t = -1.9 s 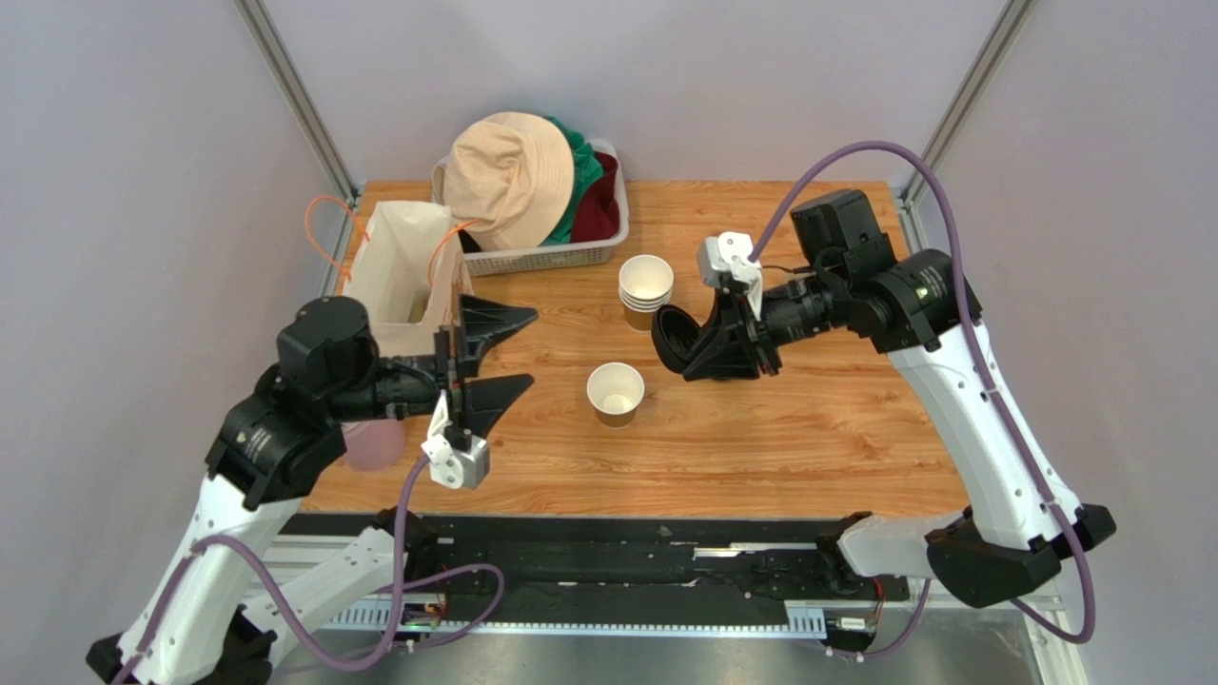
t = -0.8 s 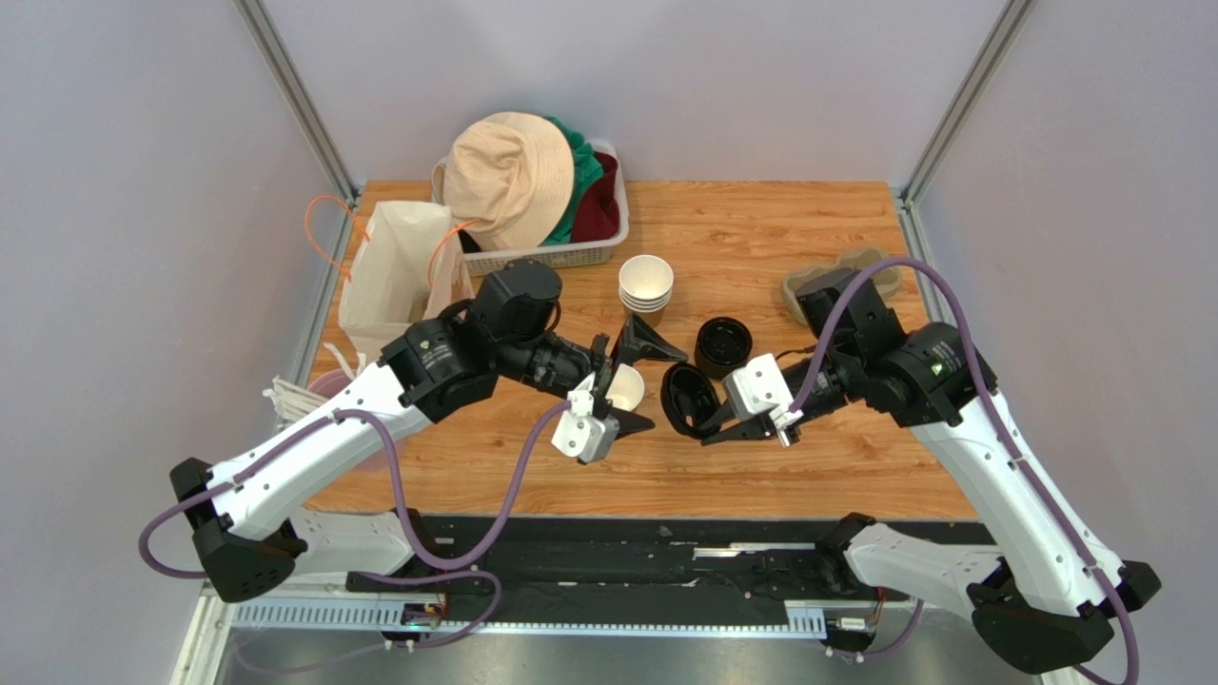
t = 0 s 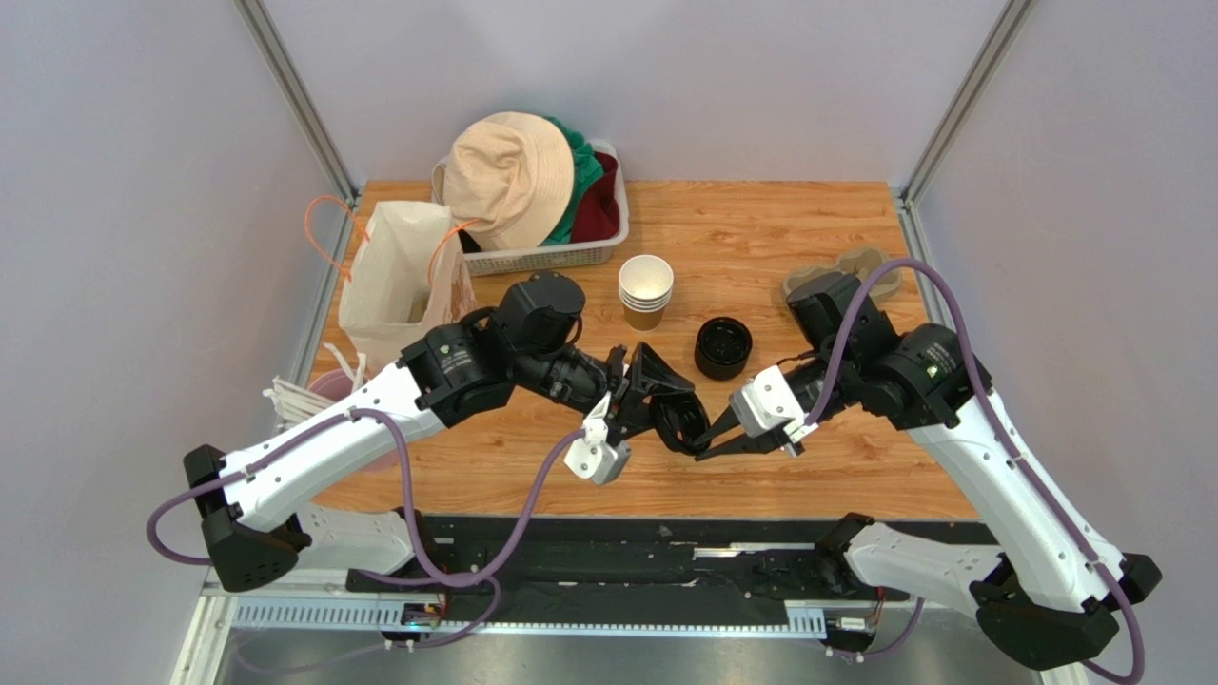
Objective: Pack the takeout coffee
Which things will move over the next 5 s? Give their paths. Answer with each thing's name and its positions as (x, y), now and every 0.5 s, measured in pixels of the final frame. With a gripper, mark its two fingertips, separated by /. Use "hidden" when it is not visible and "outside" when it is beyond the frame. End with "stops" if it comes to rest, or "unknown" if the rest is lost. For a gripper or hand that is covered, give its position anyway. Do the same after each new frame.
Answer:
black cup lid: (681, 421) (681, 426) (648, 393) (583, 362) (591, 404) (596, 385) (609, 386) (620, 390) (627, 399) stops
robot's left gripper: (694, 391)/(675, 421) (685, 410)/(676, 423) (669, 389)/(662, 403) (569, 363)/(570, 378) (576, 419)/(577, 429) (585, 390)/(587, 399) (595, 387)/(598, 396) (612, 403)/(614, 413) stops
robot's right gripper: (694, 457)/(692, 452) (697, 460)/(694, 454) (739, 455)/(731, 382) (695, 314)/(731, 260) (719, 369)/(732, 310) (701, 420)/(679, 379) (654, 441)/(631, 418) (634, 436)/(613, 419) (654, 445)/(632, 428) (654, 437)/(634, 420) (642, 422)/(642, 422)

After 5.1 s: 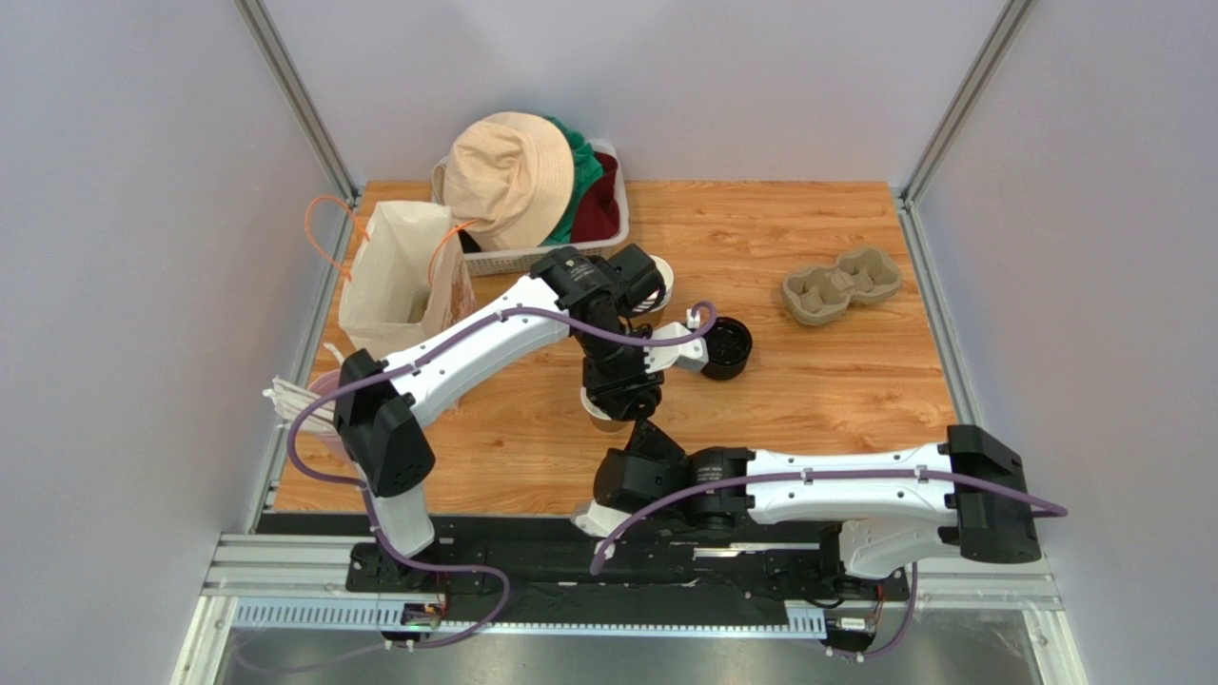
black cup lid: (630, 398) (630, 398) (650, 330) (657, 293) (656, 284) (652, 277) (649, 273) (649, 280) (648, 290) (646, 300) (630, 315)
robot's left gripper: (619, 408)/(620, 419) (617, 414)/(617, 425) (643, 327)/(645, 340) (649, 310)/(651, 323) (647, 297)/(651, 310) (646, 290)/(650, 303) (645, 286)/(649, 299) (647, 286)/(651, 300) (637, 269)/(652, 324) (522, 193)/(563, 247) (467, 255)/(514, 306)
robot's right gripper: (642, 422)/(642, 422) (637, 429)/(633, 421) (678, 364)/(689, 335) (672, 304)/(691, 280) (676, 285)/(690, 270) (673, 278)/(687, 264) (673, 268)/(673, 268) (675, 271)/(676, 271) (673, 284)/(673, 283) (674, 289)/(674, 289) (656, 281)/(656, 281)

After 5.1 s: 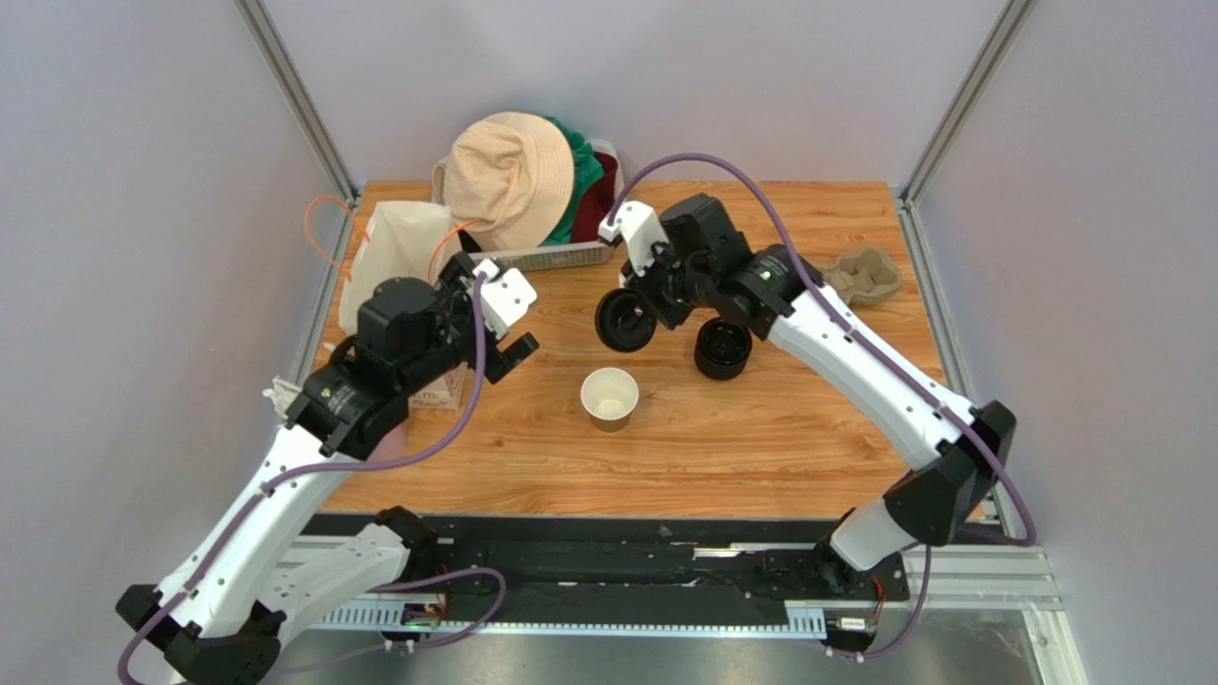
black cup lid: (624, 320) (632, 386) (604, 389) stops
robot's left gripper: (487, 282)/(528, 332) (513, 303)/(539, 344) (504, 306)/(538, 358) (504, 311)/(537, 363) (506, 312)/(538, 365) (507, 312)/(538, 365) (513, 314)/(544, 369) (560, 315)/(578, 369) (595, 348)/(610, 387) stops
robot's right gripper: (644, 306)/(644, 305) (646, 371)/(646, 371) (612, 373)/(612, 372) (623, 376)/(624, 376) (622, 375)/(623, 374) (618, 376)/(624, 369) (616, 365)/(637, 337) (682, 355)/(708, 329) (705, 359)/(733, 334) (709, 367)/(737, 341) (705, 371)/(732, 346)

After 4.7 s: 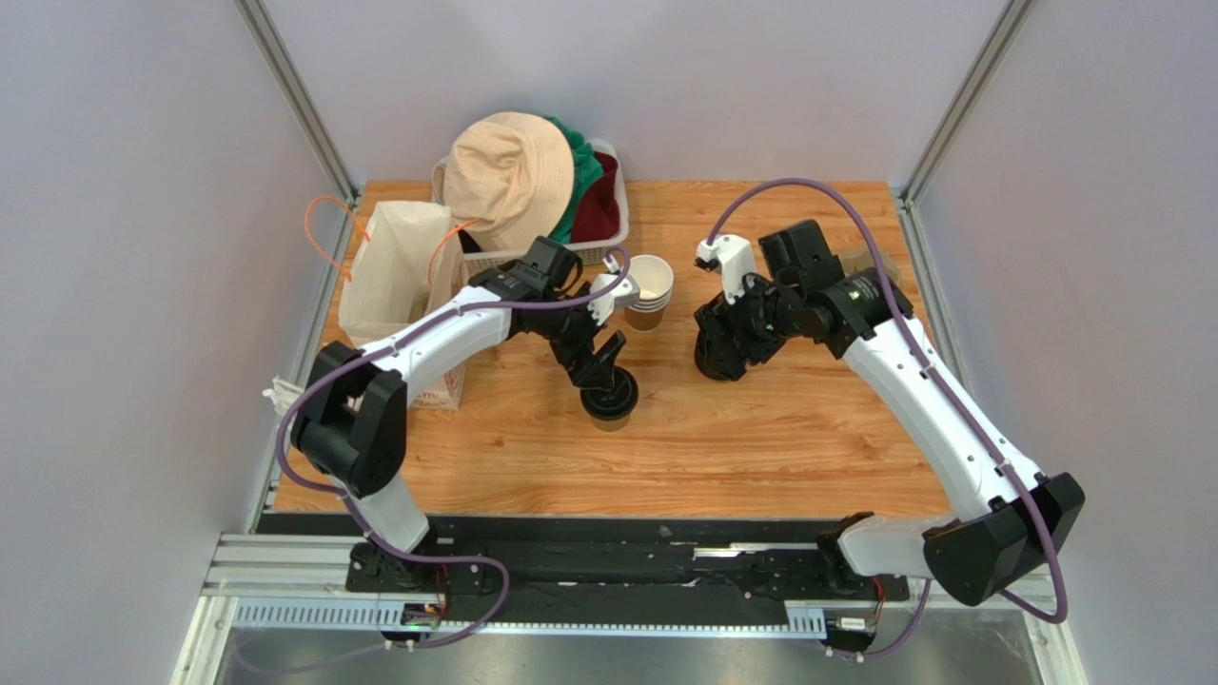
robot's left gripper: (594, 352)/(612, 387) (602, 355)/(615, 375) (601, 356)/(613, 376) (593, 360)/(604, 383) (593, 362)/(605, 385) (600, 364)/(612, 387) (607, 369)/(617, 389) stops
robot's right gripper: (708, 368)/(735, 342) (697, 382)/(721, 359) (674, 369)/(696, 350) (654, 370)/(675, 354) (641, 375)/(661, 362) (642, 375)/(661, 362) (642, 380)/(662, 367) (641, 382)/(660, 369) (642, 382)/(653, 379) (637, 379)/(645, 378) (635, 376)/(640, 376)

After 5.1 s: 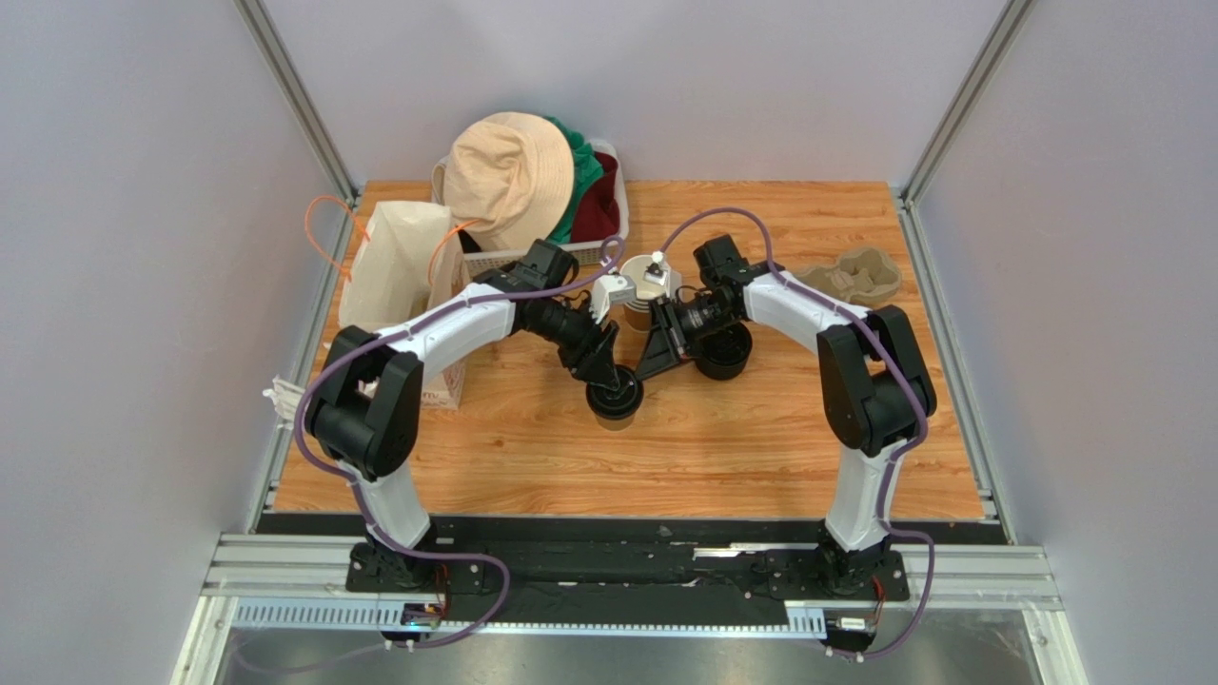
robot's left gripper: (611, 374)/(618, 389) (608, 376)/(616, 390) (608, 375)/(616, 390) (608, 375)/(616, 390) (608, 375)/(616, 390) (608, 375)/(616, 390) (608, 375)/(616, 390) (607, 374)/(615, 389) (605, 375)/(613, 390) (596, 370)/(607, 391) (590, 356)/(608, 388)
robot's right gripper: (635, 376)/(639, 376) (635, 378)/(639, 378) (638, 370)/(652, 366) (647, 383)/(660, 377) (646, 398)/(659, 393) (636, 404)/(651, 398) (634, 409)/(651, 401) (638, 400)/(655, 392) (627, 371)/(643, 365) (626, 375)/(643, 369) (623, 380)/(642, 373)

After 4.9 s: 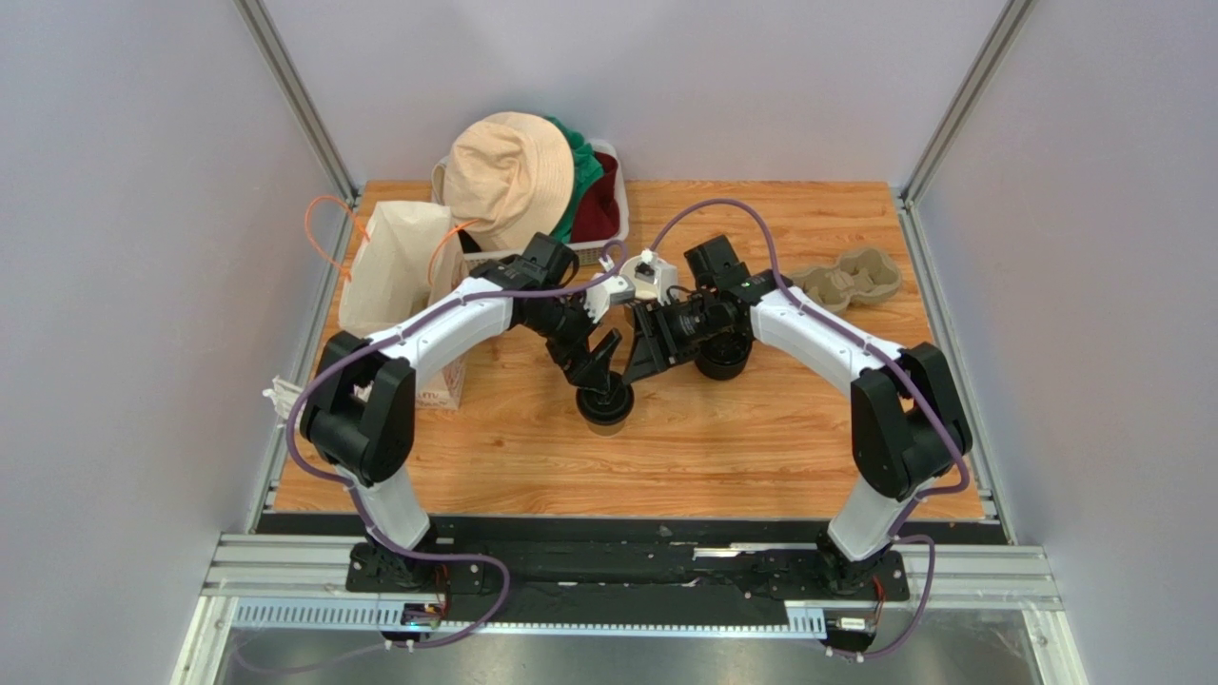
robot's left gripper: (589, 358)/(608, 389) (590, 338)/(607, 368) (555, 362)/(576, 386) (558, 364)/(578, 387) (561, 366)/(580, 388) (565, 375)/(579, 390) (563, 366)/(577, 385) (562, 389)/(572, 408) (564, 388)/(573, 407) (578, 364)/(586, 383) (587, 370)/(591, 386)
robot's right gripper: (624, 380)/(642, 373) (621, 381)/(641, 374) (608, 395)/(628, 387) (604, 392)/(624, 385) (605, 387)/(615, 384) (604, 389)/(614, 385) (600, 390)/(610, 385) (598, 391)/(614, 381) (612, 382)/(633, 363) (623, 458)/(630, 426) (602, 470)/(608, 433)

